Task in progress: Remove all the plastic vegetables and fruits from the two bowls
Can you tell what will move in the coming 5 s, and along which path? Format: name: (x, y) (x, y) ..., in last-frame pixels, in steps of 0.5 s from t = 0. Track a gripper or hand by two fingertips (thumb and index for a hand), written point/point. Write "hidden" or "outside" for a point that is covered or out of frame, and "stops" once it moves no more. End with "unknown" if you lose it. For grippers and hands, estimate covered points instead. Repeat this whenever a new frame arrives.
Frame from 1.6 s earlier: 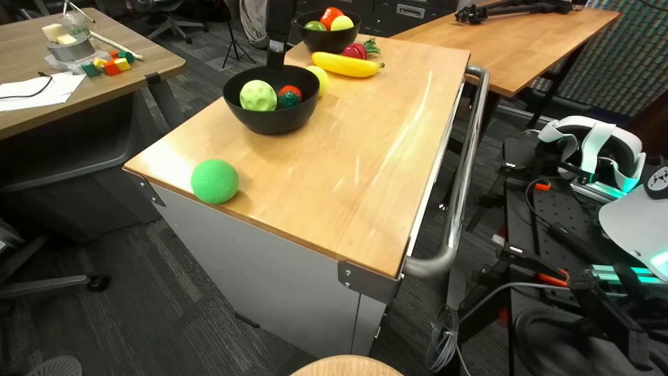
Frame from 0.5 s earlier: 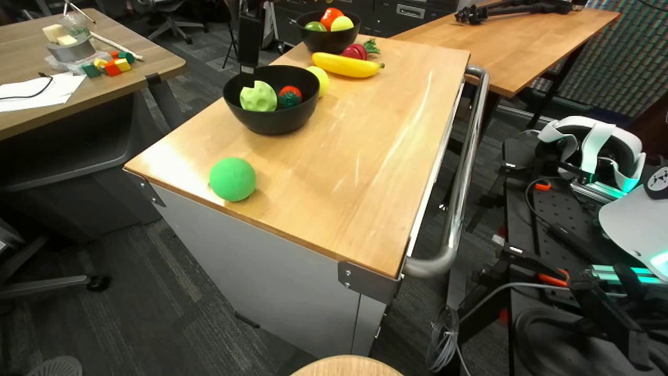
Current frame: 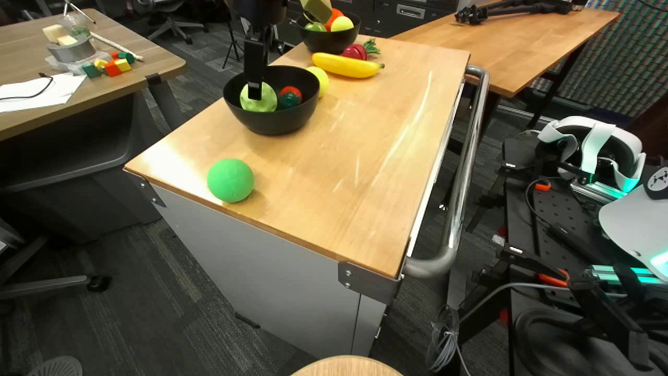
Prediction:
light green toy cabbage: (258, 99) (252, 83) (247, 67) (256, 67) (294, 98) (331, 129) (356, 148) stops
gripper: (260, 74)/(256, 99) (265, 86)/(259, 110) (260, 91)/(256, 106) (254, 43)/(253, 55) (338, 110)/(343, 123) (359, 134)/(371, 158) (318, 26)/(329, 57) (289, 5)/(283, 23) (279, 51)/(267, 72) (287, 69)/(279, 93) (295, 89)/(290, 113)

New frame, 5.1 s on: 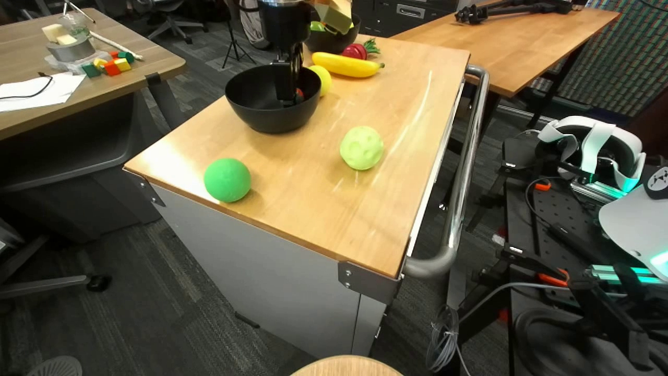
red toy strawberry: (292, 99) (284, 93) (276, 57) (304, 27) (354, 55) (374, 89) (385, 113) stops
gripper: (297, 91)/(292, 115) (294, 100)/(291, 115) (266, 60)/(259, 73) (298, 11)/(294, 23) (362, 64)/(362, 79) (379, 95)/(378, 109) (376, 83)/(373, 104) outside outside outside outside

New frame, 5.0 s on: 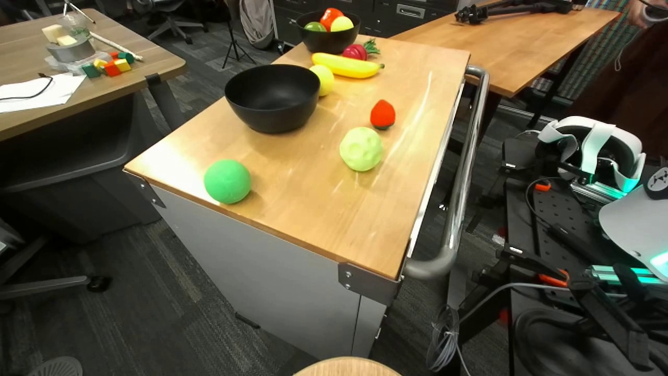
yellow toy lemon: (342, 27) (342, 27) (340, 28) (336, 29) (334, 29) (330, 34) (327, 23) (338, 21) (357, 48) (367, 68) (368, 72)
gripper: outside outside/(324, 5) (355, 23)/(330, 33) (349, 29)/(333, 35) (344, 31)/(334, 34) (340, 38)/(331, 40) (337, 26)/(327, 26) (350, 19)/(342, 19) (372, 53)/(366, 54) (382, 53)/(370, 59) outside

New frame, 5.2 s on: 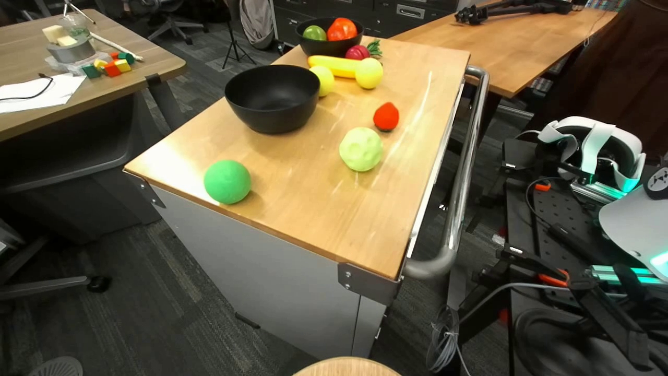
red toy tomato: (341, 30) (341, 30) (341, 30) (340, 29) (338, 28) (336, 26) (328, 27) (322, 28) stops
green toy pear: (314, 34) (314, 34) (314, 34) (313, 34) (312, 34) (310, 34) (304, 35) (297, 35) stops
black bowl: (330, 38) (330, 38) (330, 38) (329, 37) (326, 36) (324, 36) (317, 37) (311, 38) stops
white VR controller: hidden hidden (607, 19) (606, 19) (604, 19) (602, 20) (607, 10) (609, 4) (593, 18) (586, 26) (585, 33)
human hand: outside outside (602, 19)/(588, 37) (601, 19)/(587, 37) (599, 20)/(585, 37) (597, 21)/(583, 38) (601, 12)/(588, 27) (602, 5)/(589, 19) (586, 20)/(572, 36) (580, 29)/(568, 45) (579, 35)/(568, 50)
gripper: outside outside (361, 17)/(335, 23) (361, 22)/(336, 30) (361, 24)/(335, 32) (356, 24)/(332, 32) (342, 13)/(327, 17) (335, 14)/(334, 14) (334, 11)/(320, 16) (328, 16)/(302, 23) (327, 19)/(301, 25)

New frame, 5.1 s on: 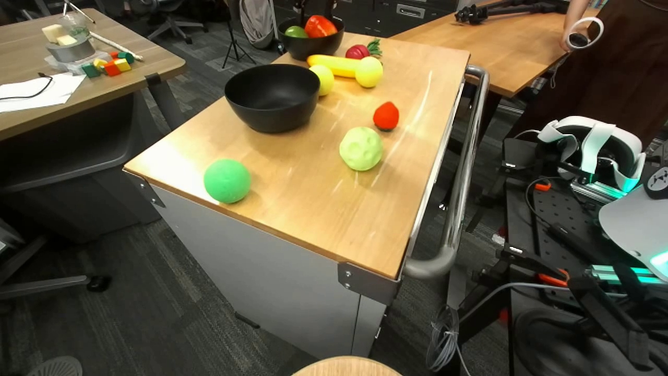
red toy tomato: (322, 29) (322, 29) (322, 29) (319, 18) (326, 7) (387, 38) (413, 73) (411, 81) stops
white VR controller: (584, 33) (590, 38) (606, 27) hidden hidden hidden hidden hidden hidden hidden hidden
human hand: (579, 35)/(568, 51) (586, 38)/(574, 55) (601, 28)/(588, 45) outside outside outside outside outside outside outside (599, 10)/(587, 22)
gripper: (327, 20)/(301, 25) (331, 24)/(306, 30) (330, 27)/(310, 32) (328, 15)/(310, 21) outside (384, 30)/(384, 34) (414, 66)/(421, 77) (403, 65)/(412, 82) outside outside outside

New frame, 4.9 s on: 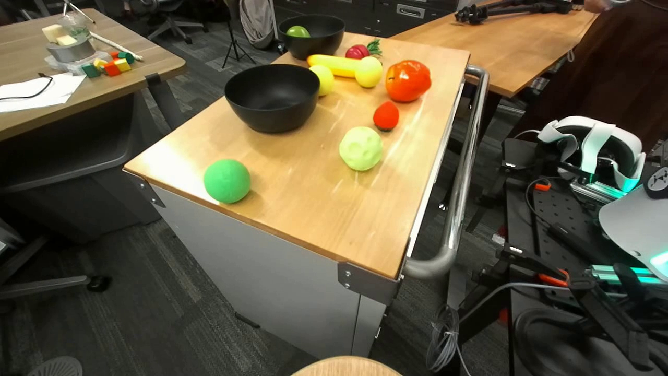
green toy pear: (297, 35) (297, 35) (297, 35) (297, 35) (299, 35) (308, 34) (321, 27) (325, 11) (361, 10) (397, 19) (420, 43)
white VR controller: hidden (588, 29) (594, 41) (599, 53) (604, 64) (610, 65) (614, 52) hidden hidden hidden hidden
human hand: (607, 1)/(596, 10) (584, 29)/(571, 46) (590, 41)/(577, 57) (595, 53)/(581, 69) (599, 63)/(586, 79) (604, 63)/(592, 79) (607, 51)/(595, 68) outside outside outside outside
gripper: outside outside outside/(313, 1) (330, 10)/(305, 14) (322, 27)/(298, 32) (324, 38)/(302, 45) (329, 40)/(313, 46) (317, 4)/(300, 7) outside (397, 23)/(383, 26) (417, 45)/(403, 49)

